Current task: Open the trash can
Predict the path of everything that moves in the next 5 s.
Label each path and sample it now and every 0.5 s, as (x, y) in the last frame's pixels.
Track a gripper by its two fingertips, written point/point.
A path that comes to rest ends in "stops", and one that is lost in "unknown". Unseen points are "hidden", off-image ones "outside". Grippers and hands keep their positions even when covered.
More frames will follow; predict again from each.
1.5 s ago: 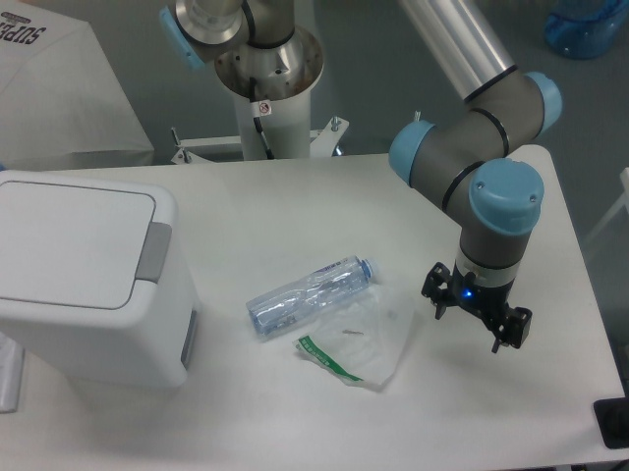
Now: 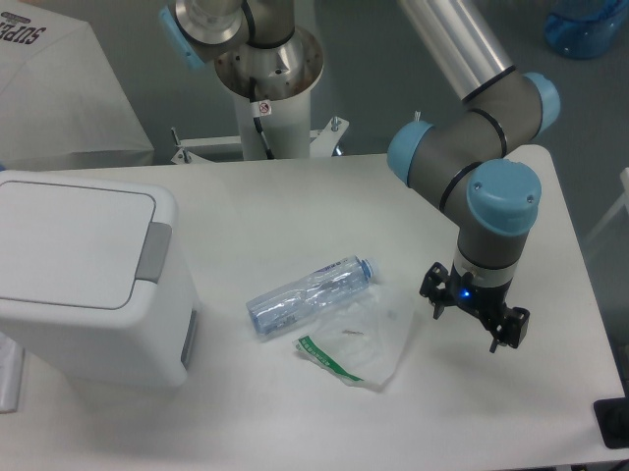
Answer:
gripper: (495, 347)/(442, 316) (496, 346)/(443, 316) (495, 346)/(442, 315) (496, 346)/(444, 315) (498, 346)/(445, 315) (469, 347)/(406, 325) (370, 357)/(301, 335) (340, 350)/(268, 325) (314, 342)/(240, 315) (265, 302)/(195, 273) (237, 282)/(168, 251)

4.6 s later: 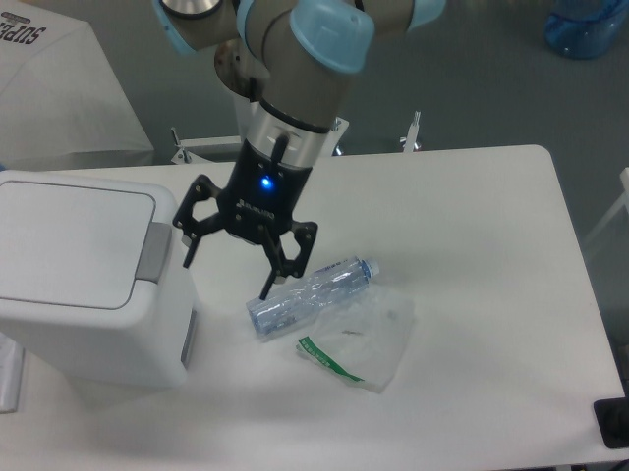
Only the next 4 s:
white trash can lid: (71, 244) (71, 244) (71, 244) (71, 244) (15, 180) (7, 190) (6, 204) stops
gripper: (261, 294)/(191, 265) (234, 282)/(165, 251) (234, 287)/(165, 256) (231, 296)/(163, 264) (230, 296)/(163, 265) (230, 296)/(161, 264) (374, 332)/(302, 311) (417, 355)/(349, 335) (434, 356)/(366, 338)

